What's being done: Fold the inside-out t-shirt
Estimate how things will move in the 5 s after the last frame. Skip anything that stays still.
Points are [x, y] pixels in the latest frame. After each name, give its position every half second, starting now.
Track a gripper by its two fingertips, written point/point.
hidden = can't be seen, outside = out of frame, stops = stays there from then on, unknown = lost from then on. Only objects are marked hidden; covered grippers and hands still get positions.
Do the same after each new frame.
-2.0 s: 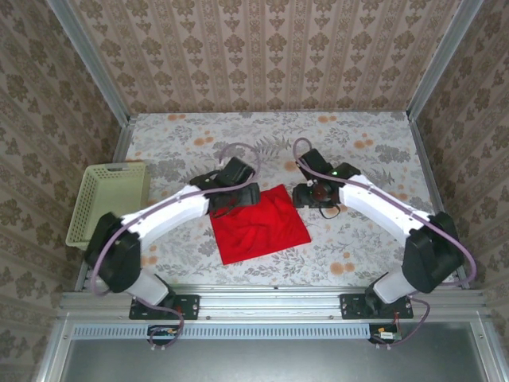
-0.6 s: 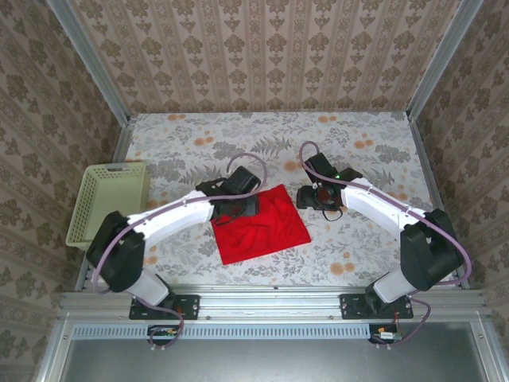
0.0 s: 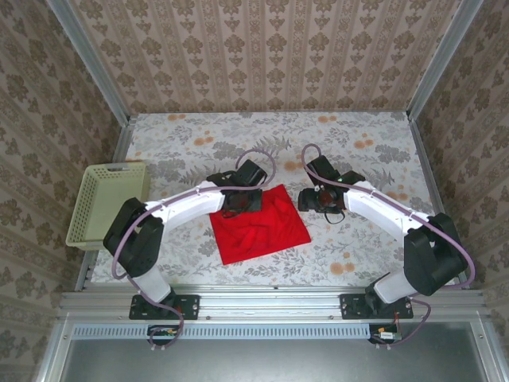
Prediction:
robot's left gripper: [252, 204]/[253, 204] [244, 231]/[244, 231] [213, 247]/[226, 246] [235, 222]/[250, 221] [233, 230]/[234, 230] [210, 256]/[212, 256] [204, 215]/[222, 210] [226, 202]/[233, 201] [224, 200]/[224, 200] [201, 199]/[201, 199] [193, 205]/[208, 202]
robot's right gripper: [305, 204]/[324, 206] [300, 204]/[319, 204] [279, 207]/[295, 205] [280, 205]/[297, 203] [282, 204]/[299, 202] [272, 201]/[287, 198] [271, 202]/[285, 200] [273, 204]/[287, 201] [273, 202]/[288, 200] [276, 206]/[290, 204] [276, 201]/[290, 199]

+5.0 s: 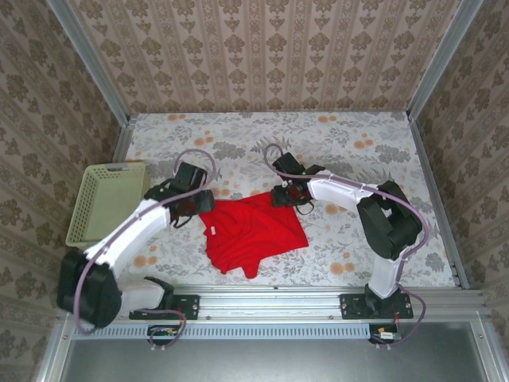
red t-shirt: [253, 230] [253, 230] [259, 213] [259, 208] [255, 211] [252, 213] [254, 214] [254, 214] [258, 216] stops
robot's left gripper: [193, 205]/[208, 202] [211, 213]/[218, 211] [224, 188]/[227, 187] [241, 175]/[258, 176] [201, 205]/[214, 200] [217, 184]/[218, 183] [201, 180]/[216, 176] [210, 206]/[224, 201] [230, 200]/[230, 200] [234, 195]/[235, 195] [222, 201]/[232, 196]
robot's right gripper: [276, 202]/[291, 200] [269, 198]/[280, 197] [294, 189]/[300, 191] [291, 212]/[300, 215] [290, 205]/[300, 207] [285, 231]/[293, 232] [282, 184]/[295, 185] [277, 181]/[288, 180] [280, 181]/[285, 180] [287, 173]/[288, 172] [285, 170]/[294, 169]

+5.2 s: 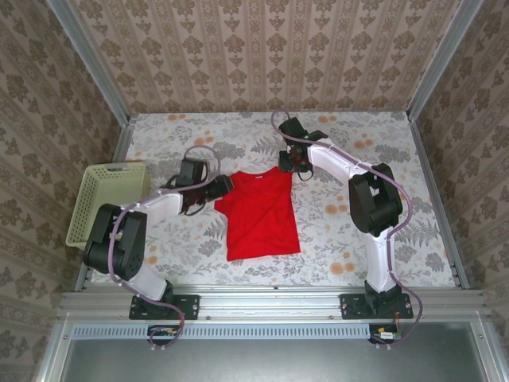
red t-shirt: [259, 213] [259, 213] [260, 209] [260, 208] [259, 209] [259, 209] [255, 202] [253, 199] [253, 201] stops
robot's left gripper: [213, 193]/[229, 186] [221, 194]/[233, 189] [237, 175]/[238, 174] [231, 176]/[234, 174] [215, 176]/[230, 169] [232, 179]/[240, 177] [229, 170]/[230, 170] [223, 169]/[227, 168] [199, 175]/[218, 167] [215, 195]/[228, 188] [233, 185]/[235, 185]
robot's right gripper: [284, 168]/[295, 167] [281, 167]/[292, 167] [286, 175]/[291, 175] [288, 172]/[290, 172] [283, 158]/[290, 158] [284, 170]/[292, 169] [287, 164]/[288, 164] [283, 153]/[286, 154] [282, 157]/[294, 158] [290, 185]/[306, 186] [290, 189]/[305, 191]

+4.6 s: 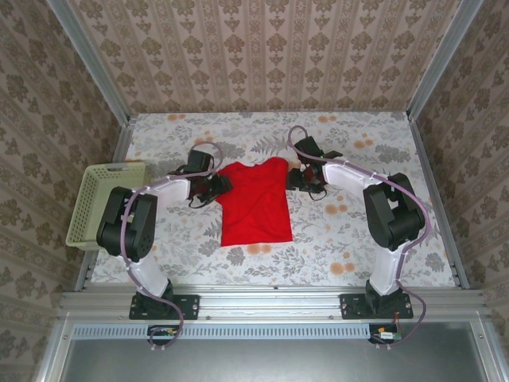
red t-shirt: [253, 201] [258, 202] [257, 202] [256, 202] [255, 201] [255, 201] [256, 205] [257, 201] [258, 192] [259, 199] [260, 204]
robot's left gripper: [218, 195]/[229, 188] [236, 181]/[237, 180] [234, 185]/[236, 184] [223, 191]/[232, 184] [213, 179]/[228, 171] [221, 176]/[233, 169] [235, 173]/[237, 172] [228, 173]/[228, 173] [223, 129]/[224, 129] [229, 153]/[230, 153] [232, 200]/[232, 200]
robot's right gripper: [291, 186]/[306, 188] [290, 189]/[305, 191] [290, 189]/[305, 190] [290, 188]/[305, 190] [286, 172]/[300, 175] [277, 172]/[290, 175] [275, 172]/[279, 173] [282, 173]/[283, 173] [279, 123]/[280, 123] [284, 144]/[285, 144] [284, 181]/[285, 181]

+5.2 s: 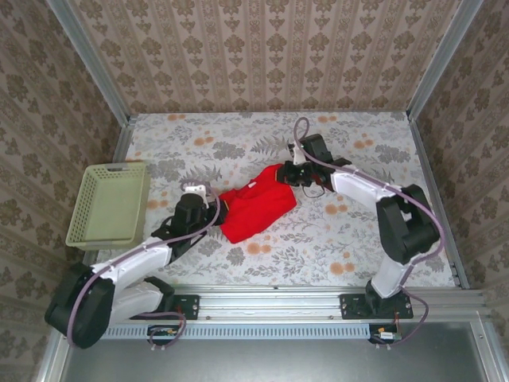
red t-shirt: [258, 205] [256, 206] [255, 207] [255, 207] [256, 205] [283, 188] [345, 153] [362, 144] stops
robot's left gripper: [224, 204]/[225, 203] [207, 208]/[218, 203] [209, 203]/[227, 198] [216, 221]/[230, 217] [182, 208]/[207, 198] [168, 211]/[196, 202] [163, 206]/[191, 197] [157, 197]/[187, 190] [147, 193]/[177, 188] [157, 189]/[185, 190] [158, 185]/[185, 186]
robot's right gripper: [277, 177]/[278, 177] [270, 177]/[281, 178] [271, 180]/[288, 177] [274, 201]/[292, 198] [249, 209]/[272, 198] [292, 177]/[315, 174] [346, 150]/[370, 150] [354, 143]/[379, 140] [329, 148]/[359, 145] [332, 179]/[360, 176] [338, 177]/[365, 175]

